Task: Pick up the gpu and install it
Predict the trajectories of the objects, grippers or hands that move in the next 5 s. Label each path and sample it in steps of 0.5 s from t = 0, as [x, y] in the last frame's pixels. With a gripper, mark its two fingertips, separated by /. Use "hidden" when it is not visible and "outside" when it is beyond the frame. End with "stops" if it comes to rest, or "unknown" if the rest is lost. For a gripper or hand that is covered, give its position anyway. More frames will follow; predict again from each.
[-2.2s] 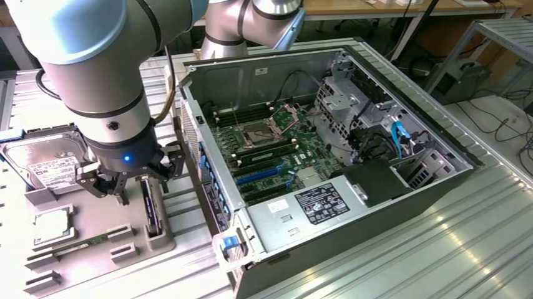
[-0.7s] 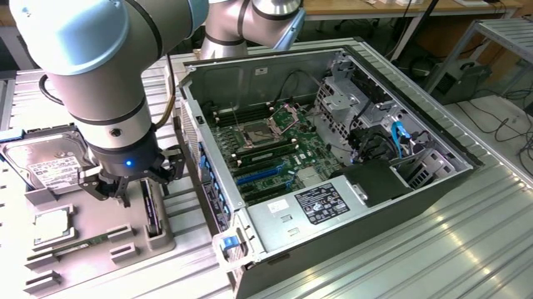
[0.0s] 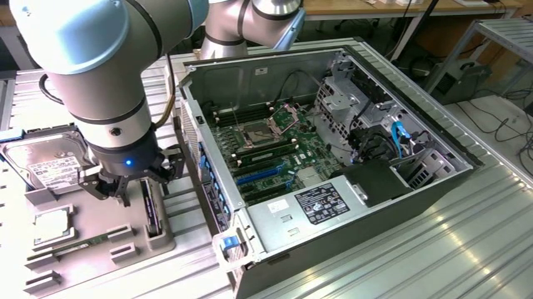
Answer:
graphics card: [150, 204] [150, 204] [149, 203] [147, 199] [146, 195] [144, 193] [143, 191] [142, 188] [142, 186] [141, 184] [140, 182]
gripper: [164, 192]/[130, 202] [163, 188]/[129, 198] [156, 199]/[142, 203] [152, 190]/[140, 193] [151, 187]/[139, 190] [150, 185]/[138, 188] [149, 183]/[138, 186] [149, 180]/[137, 184] [148, 178]/[136, 181] [147, 176]/[135, 179] [147, 174]/[134, 177]

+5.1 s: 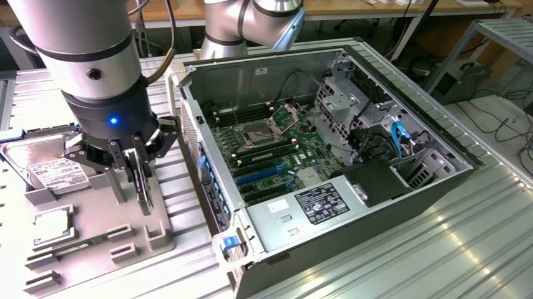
graphics card: [140, 181] [139, 179] [138, 176] [137, 173] [136, 169] [134, 165] [133, 161] [131, 156] [130, 151] [128, 145] [127, 142]
gripper: [147, 173]/[134, 177] [146, 171]/[133, 174] [145, 169]/[132, 172] [144, 165]/[131, 169] [143, 162]/[130, 165] [142, 159]/[129, 162] [141, 155]/[127, 158] [140, 151]/[126, 154] [138, 146]/[124, 150] [137, 142]/[122, 145] [136, 139]/[121, 142]

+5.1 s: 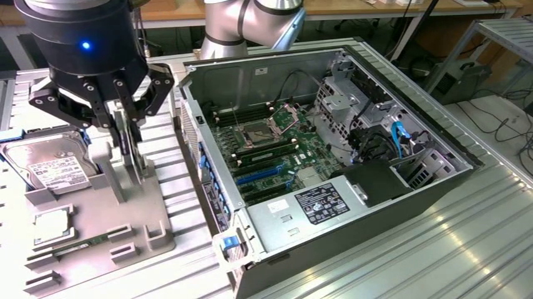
graphics card: [127, 141] [124, 135] [122, 127] [120, 119] [120, 118] [121, 118] [122, 118] [127, 117] [133, 116] [138, 114] [143, 114]
gripper: [136, 138]/[121, 141] [134, 134]/[119, 137] [132, 126]/[117, 129] [129, 117]/[113, 120] [129, 115]/[112, 118] [129, 115]/[112, 118] [131, 114]/[115, 117] [136, 113]/[120, 116] [141, 112]/[126, 115] [148, 111]/[132, 114] [153, 110]/[138, 113]

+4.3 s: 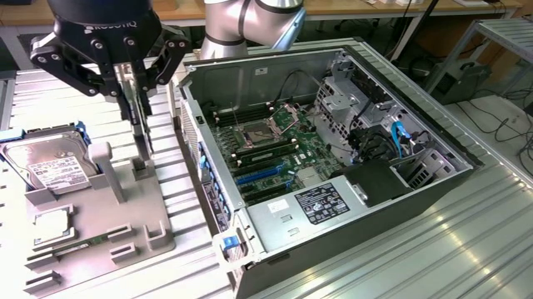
graphics card: [137, 115] [141, 114] [146, 113] [151, 112] [156, 111] [161, 111] [166, 110] [171, 109] [175, 108] [180, 107] [184, 106]
gripper: [145, 112]/[130, 115] [151, 111]/[136, 114] [156, 110]/[141, 113] [159, 109]/[144, 112] [162, 109]/[147, 112] [167, 108]/[152, 111] [171, 107]/[157, 110] [175, 107]/[160, 109] [178, 106]/[164, 109] [183, 105]/[169, 108] [187, 104]/[173, 107]

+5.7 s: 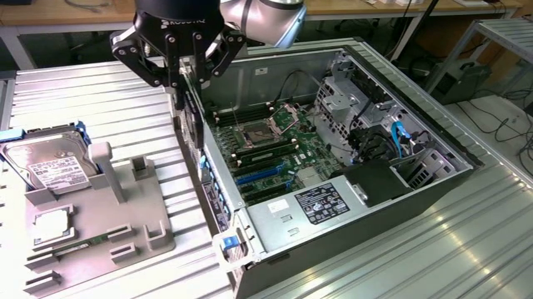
graphics card: [192, 105] [197, 105] [203, 104] [209, 103] [215, 102] [221, 101] [227, 100] [233, 100] [239, 99] [245, 98] [252, 96]
gripper: [195, 103]/[181, 106] [201, 102]/[188, 105] [206, 101]/[193, 104] [211, 100]/[198, 103] [216, 99]/[203, 102] [221, 99]/[208, 101] [225, 98]/[213, 100] [230, 97]/[217, 99] [237, 96]/[225, 98] [242, 95]/[230, 97] [249, 94]/[237, 96]

